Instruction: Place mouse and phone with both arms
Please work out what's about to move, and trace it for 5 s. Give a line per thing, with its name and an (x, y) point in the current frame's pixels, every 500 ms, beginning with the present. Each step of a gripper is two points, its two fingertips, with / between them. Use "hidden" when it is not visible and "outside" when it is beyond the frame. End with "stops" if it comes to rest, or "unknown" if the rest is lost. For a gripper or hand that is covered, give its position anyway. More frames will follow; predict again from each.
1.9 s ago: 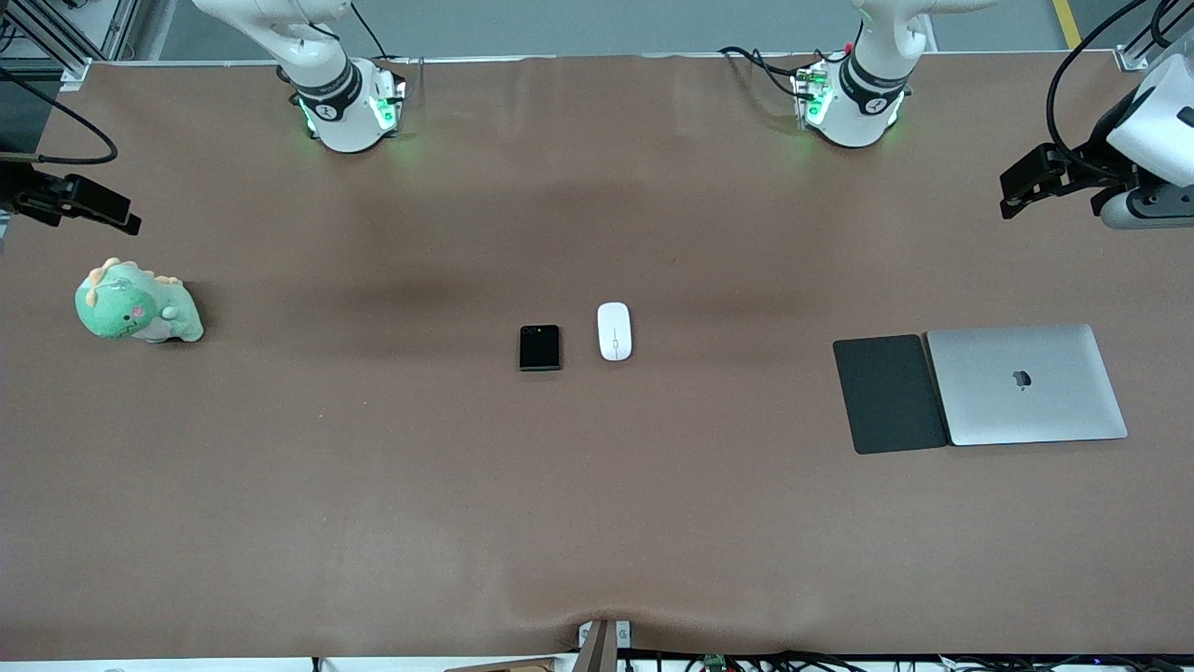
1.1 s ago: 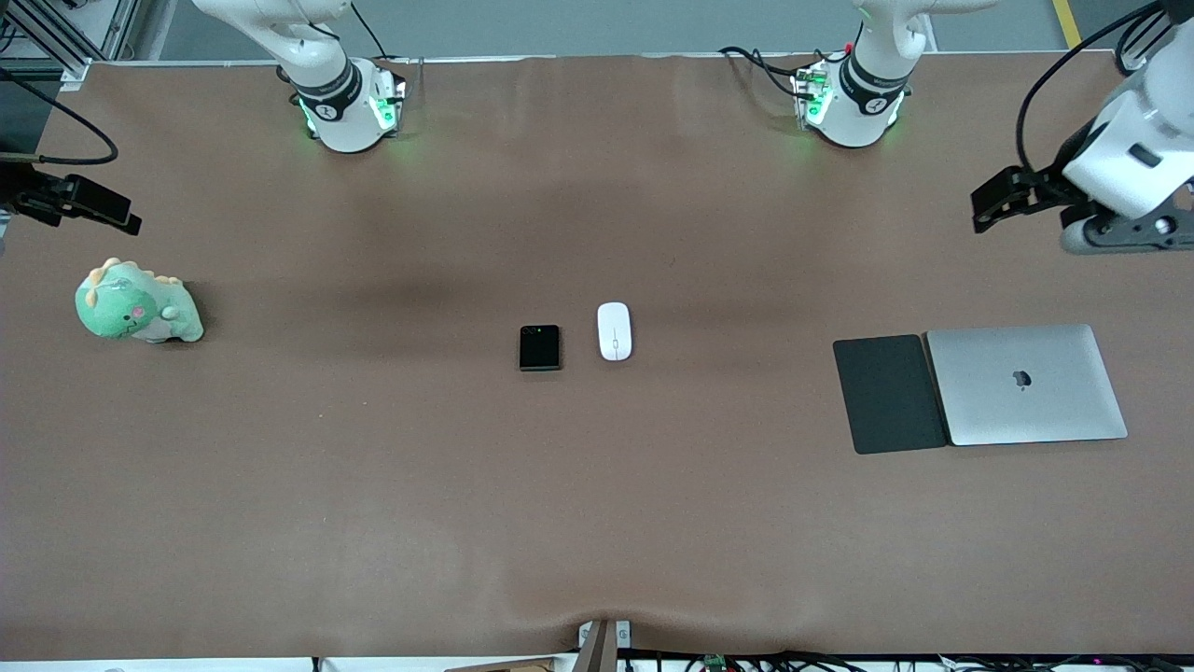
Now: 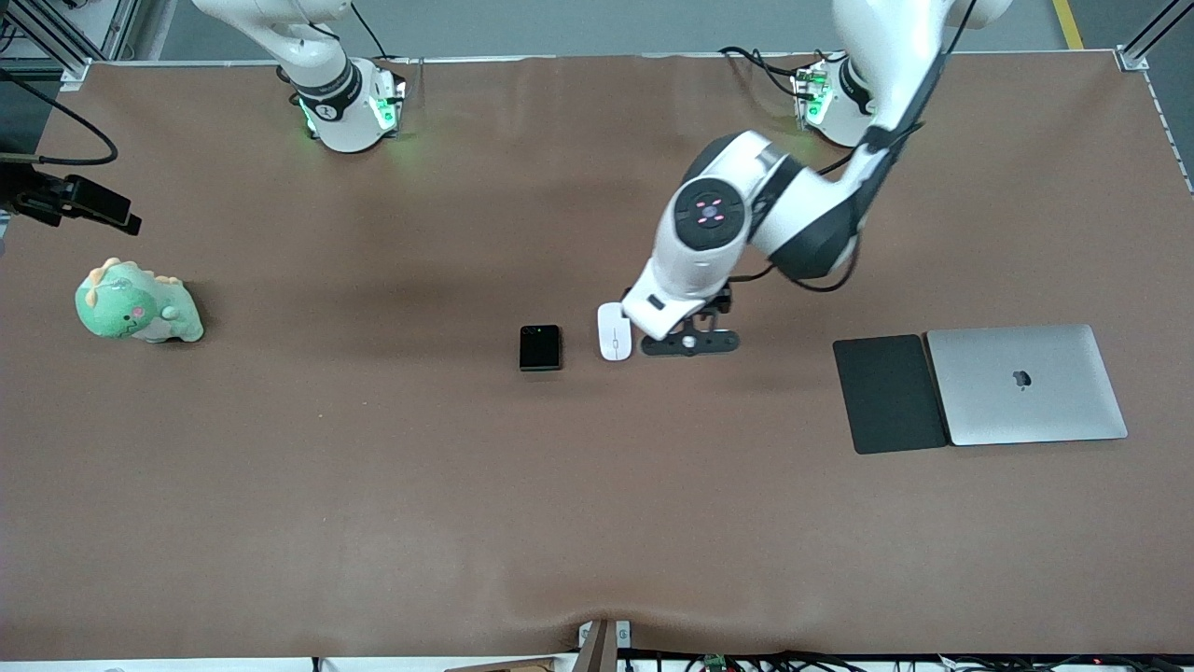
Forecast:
white computer mouse: (614, 330) hidden hidden hidden hidden hidden (821, 381) (839, 385) (868, 392) (888, 398) (888, 398)
robot's left gripper: (641, 319)/(697, 315) (604, 340)/(653, 331) (592, 341)/(639, 332) (597, 339)/(630, 333) (602, 349)/(633, 343) (666, 377)/(701, 371) (770, 391)/(806, 387) (857, 395)/(892, 391) (887, 403)/(919, 396) (876, 408)/(906, 402) (871, 409)/(913, 401)
robot's right gripper: (64, 220)/(137, 228) (64, 220)/(136, 228) (63, 224)/(136, 231) (70, 238)/(141, 245) (103, 267)/(169, 273) (179, 315)/(244, 313) (257, 346)/(321, 340) (341, 354)/(402, 349) (427, 341)/(485, 340) (474, 345)/(527, 348) (502, 348)/(552, 353)

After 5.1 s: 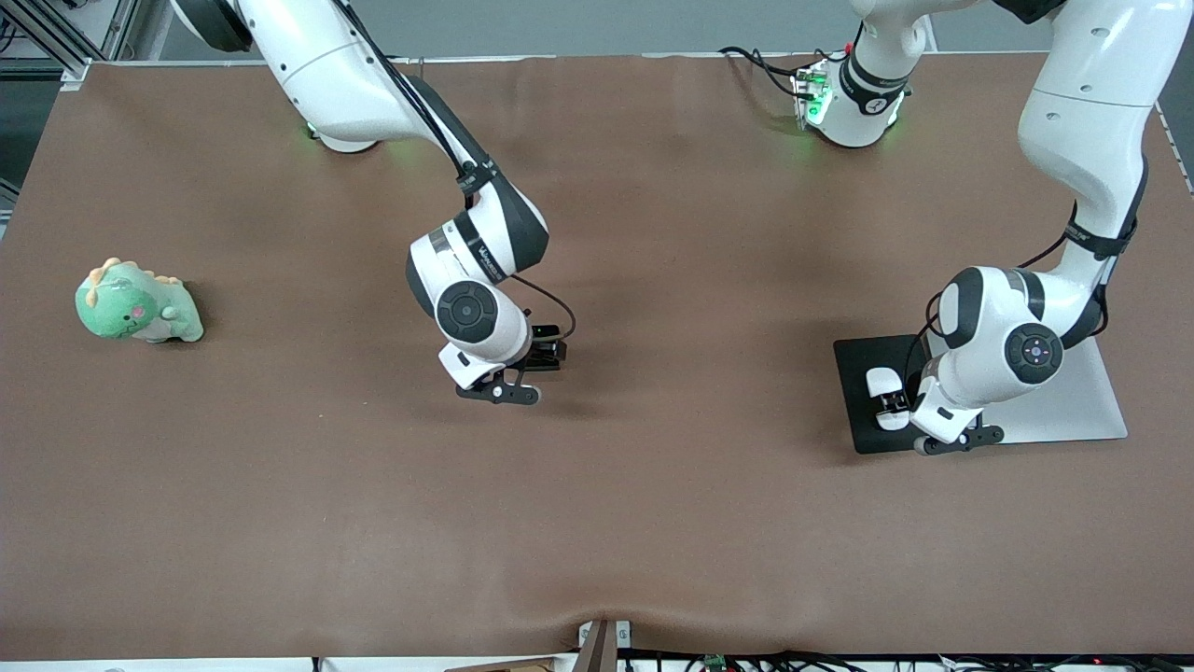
small black phone: (539, 347) (539, 347) (539, 347) (534, 347) (506, 346) (478, 346) (435, 344) (365, 339) (315, 344) (286, 331) (275, 323)
robot's left gripper: (872, 411)/(917, 402) (922, 403)/(979, 392) (983, 347)/(1054, 337) (1003, 269)/(1081, 257) (987, 229)/(1068, 220) (983, 226)/(1063, 217) stops
robot's right gripper: (502, 349)/(552, 353) (517, 353)/(565, 356) (523, 354)/(570, 354) (517, 356)/(564, 354) (520, 356)/(559, 353) (485, 356)/(526, 356) (407, 347)/(451, 352) (340, 342)/(384, 349) (288, 354)/(328, 356) (267, 334)/(305, 336) (254, 330)/(290, 332)

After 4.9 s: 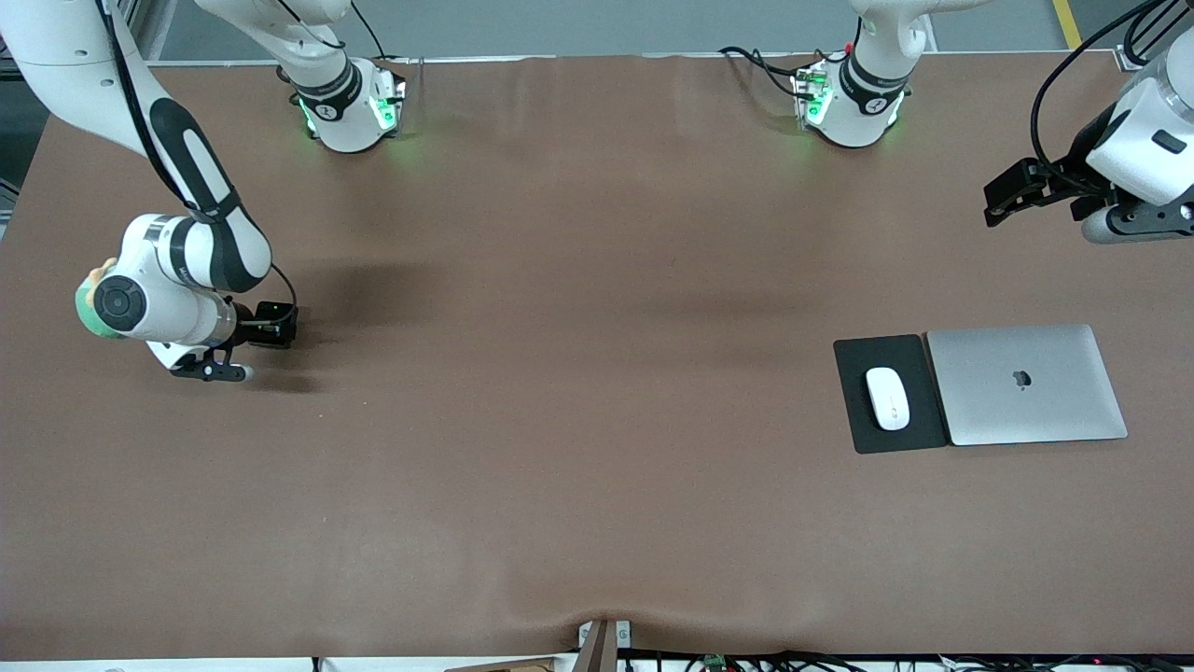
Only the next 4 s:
robot's right gripper: (253, 331)/(291, 334) (255, 327)/(297, 330) (229, 345)/(277, 346) (183, 370)/(241, 369) (99, 358)/(171, 357) (31, 298)/(115, 296) (80, 228)/(160, 222) (85, 211)/(160, 208) (95, 215)/(168, 212)

